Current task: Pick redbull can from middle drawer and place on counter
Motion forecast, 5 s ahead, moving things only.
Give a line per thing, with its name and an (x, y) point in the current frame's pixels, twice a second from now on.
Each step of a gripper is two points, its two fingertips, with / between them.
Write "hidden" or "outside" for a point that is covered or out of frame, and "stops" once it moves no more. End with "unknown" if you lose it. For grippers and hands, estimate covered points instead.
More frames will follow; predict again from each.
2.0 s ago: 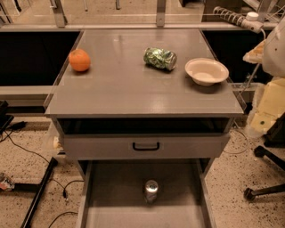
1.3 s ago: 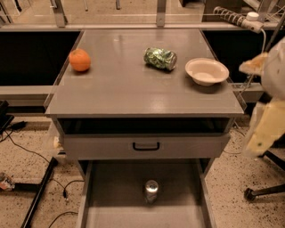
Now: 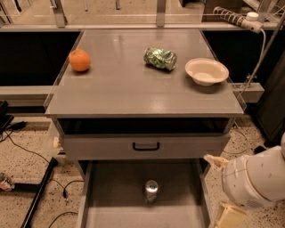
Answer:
robot gripper: (204, 157)/(212, 226) (199, 158)/(205, 226) (192, 162)/(194, 226) (185, 167)/(182, 226) (181, 172)/(175, 226) (179, 176)/(171, 226) (177, 180)/(169, 226) (174, 178)/(165, 226) (170, 173)/(159, 220) (168, 171)/(156, 216) (166, 169)/(154, 212)

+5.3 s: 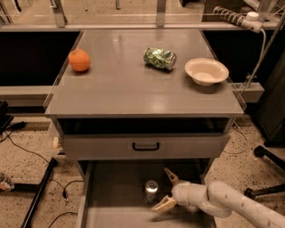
Red Bull can: (151, 192) (151, 192) (151, 192) (151, 192) (150, 192) (150, 193) (149, 193) (152, 192) (163, 187) (173, 175) (182, 159)
robot gripper: (164, 168)/(152, 210) (161, 171)/(152, 215) (156, 174)/(149, 219) (150, 172)/(144, 220) (144, 173)/(138, 211) (142, 178)/(137, 203) (141, 181)/(137, 199) (143, 182)/(141, 197) (153, 178)/(151, 193) (164, 165)/(162, 180) (172, 148)/(171, 164)

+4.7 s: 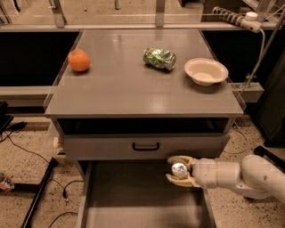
Red Bull can: (177, 171) (183, 157) (185, 148) (186, 147) (192, 138) (198, 111) (202, 77) (197, 75) (181, 71) (165, 66) (160, 65)
robot gripper: (168, 160)/(166, 175) (173, 145)/(172, 162) (175, 136)/(174, 153) (175, 135)/(175, 152) (178, 125)/(179, 144) (183, 95)/(184, 117) (185, 61)/(187, 82) (181, 59)/(182, 79) (167, 54)/(167, 72) (152, 49)/(152, 65) (147, 48)/(147, 62)

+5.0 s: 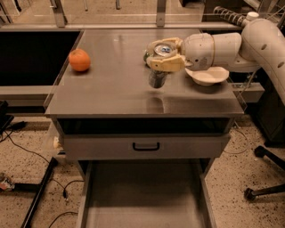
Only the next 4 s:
Red Bull can: (160, 65) (161, 67) (160, 70) (159, 73) (159, 76) (158, 76) (158, 76) (149, 77) (126, 78)
crumpled green can: (160, 59) (160, 59) (160, 59) (160, 59) (160, 59) (160, 59) (160, 59) (163, 56) (172, 49)
robot gripper: (147, 48)/(147, 62) (148, 49)/(147, 62) (148, 52)/(146, 65) (149, 55)/(145, 68) (149, 57)/(144, 70) (148, 57)/(144, 70) (148, 57)/(143, 71) (152, 52)/(141, 78) (162, 45)/(143, 89)

